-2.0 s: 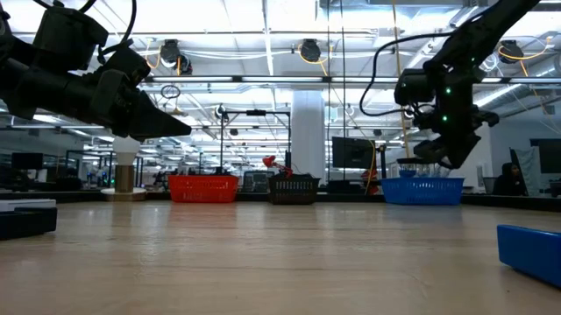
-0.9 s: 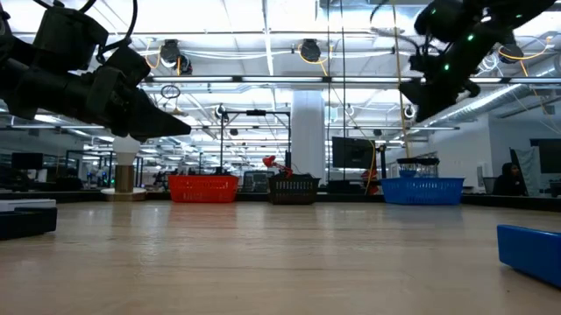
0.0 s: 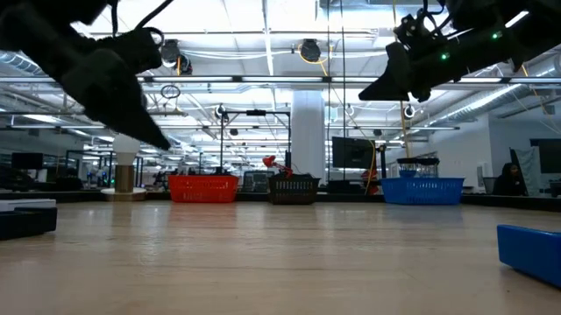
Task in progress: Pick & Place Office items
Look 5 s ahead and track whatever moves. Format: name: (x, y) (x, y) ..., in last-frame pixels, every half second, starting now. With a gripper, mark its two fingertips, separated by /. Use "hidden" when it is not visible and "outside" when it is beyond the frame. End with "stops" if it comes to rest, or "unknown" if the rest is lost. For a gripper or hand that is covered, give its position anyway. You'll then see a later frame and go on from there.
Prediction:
small white box: (25, 207) (25, 207) (25, 207) (25, 207) (25, 207) (28, 207) (62, 194) (184, 179) (266, 192) (287, 206) (287, 206)
robot's left gripper: (173, 146)/(172, 146) (111, 165)/(105, 164) (120, 154)/(116, 146) (34, 116)/(31, 112) outside outside/(21, 204) (12, 207)/(17, 211) (201, 158)/(207, 156) (270, 204)/(275, 206) (257, 204)/(264, 209) (224, 160)/(224, 160)
robot's right gripper: (360, 96)/(360, 96) (358, 93)/(359, 93) (352, 79)/(352, 79) (347, 93)/(347, 93) (343, 92)/(343, 92) (343, 90)/(343, 90) (343, 90)/(343, 90) (343, 90)/(343, 90) (343, 90)/(343, 90) (344, 90)/(344, 91) (349, 110)/(349, 110)

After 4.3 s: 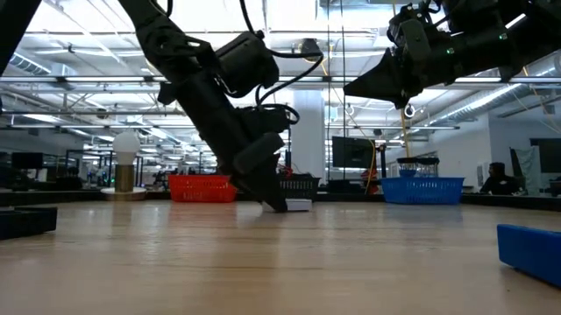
small white box: (287, 206) (287, 206) (287, 206) (287, 206) (285, 191) (284, 177) (282, 163) (301, 163) (296, 173) hidden hidden
robot's left gripper: (269, 210)/(278, 214) (239, 177)/(240, 180) (205, 145)/(204, 144) (201, 153)/(201, 152) (201, 154)/(200, 154) (201, 154)/(200, 154) (201, 154)/(200, 154) (202, 152)/(202, 151) (203, 153)/(203, 152) (203, 153)/(203, 152) (206, 139)/(205, 138)
robot's right gripper: (343, 90)/(343, 90) (349, 105)/(349, 105) (332, 128)/(333, 129) (297, 173)/(296, 169) (288, 203)/(283, 197) (287, 207)/(285, 204) (291, 168)/(294, 167) (297, 159)/(305, 160) (292, 169)/(300, 169) (290, 171)/(300, 171) (327, 127)/(327, 127)

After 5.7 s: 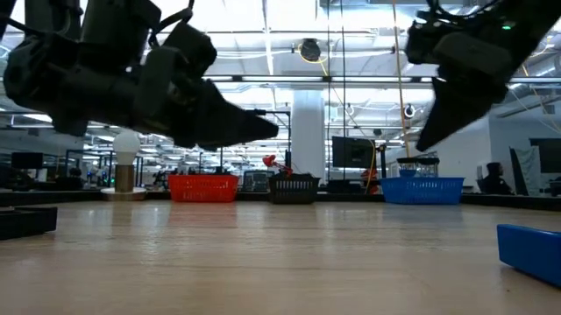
teal and white USB charger: hidden hidden hidden hidden hidden hidden hidden hidden (454, 142) (276, 162) (273, 170)
robot's left gripper: (274, 129)/(274, 129) (273, 134)/(273, 134) (271, 143)/(271, 142) (271, 144)/(270, 143) (271, 144)/(270, 143) (268, 151)/(268, 151) (268, 154)/(267, 154) (258, 152)/(258, 152) (189, 134)/(189, 134) stops
robot's right gripper: (418, 149)/(418, 149) (478, 130)/(478, 130) (547, 125)/(546, 126) outside outside outside outside outside (452, 150)/(449, 153) (269, 161)/(274, 162) (265, 172)/(273, 176)

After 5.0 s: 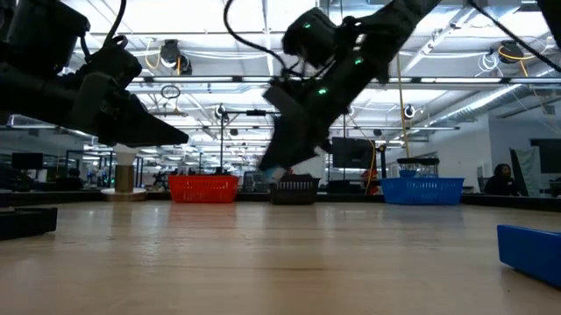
teal and white USB charger: (273, 170) (249, 198) (241, 200) (239, 200) (237, 200) (221, 199) (220, 188) (183, 131) (192, 153) (200, 175) hidden
robot's left gripper: (188, 138)/(188, 137) (188, 140)/(187, 139) (186, 145)/(186, 144) (227, 160)/(230, 159) (241, 187)/(270, 195) (214, 193)/(235, 206) (216, 195)/(227, 205) (182, 130)/(193, 136) (194, 156)/(205, 157) (201, 177)/(213, 178) (200, 175)/(216, 177)
robot's right gripper: (265, 172)/(273, 176) (251, 195)/(261, 197) (260, 162)/(268, 164) (325, 140)/(326, 140) (338, 119)/(338, 119) (338, 120)/(338, 120) (338, 119)/(338, 119) (338, 119)/(338, 119) (338, 118)/(338, 118) (337, 115)/(337, 115) (336, 113)/(336, 113)

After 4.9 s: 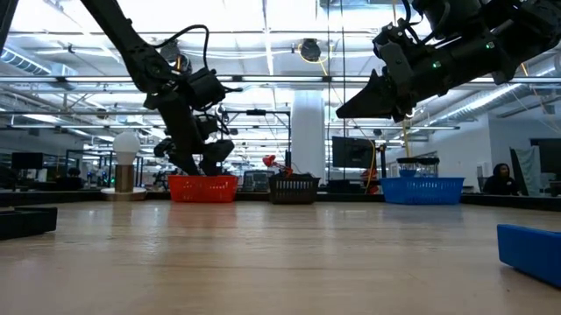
black stapler: (21, 223) (21, 223) (21, 223) (21, 223) (21, 223) (21, 223) (21, 223) (21, 223) (24, 222) (29, 220) (35, 219)
robot's left gripper: (200, 178)/(215, 180) (204, 149)/(217, 150) (236, 123)/(236, 123) (258, 78)/(258, 77) (244, 73)/(243, 71) (170, 67)/(163, 60) (124, 124)/(107, 111) (74, 195)/(62, 190) (29, 202)/(15, 192) (33, 229)/(19, 231) (84, 220)/(76, 225)

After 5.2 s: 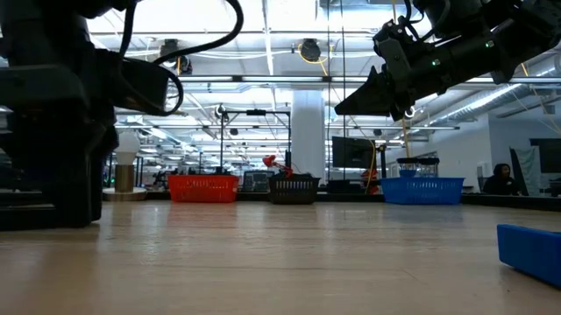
black stapler: (37, 218) (35, 218) (34, 218) (137, 169) (223, 139) (271, 155) (288, 176) hidden hidden hidden hidden
robot's left gripper: (94, 220)/(82, 227) (89, 220)/(70, 229) (67, 223)/(51, 230) (157, 163)/(156, 164) (250, 126)/(257, 125) (292, 139)/(299, 138) (294, 166)/(300, 167) (290, 137)/(299, 137) (263, 102)/(263, 102) (229, 74)/(229, 74) (206, 74)/(205, 73)

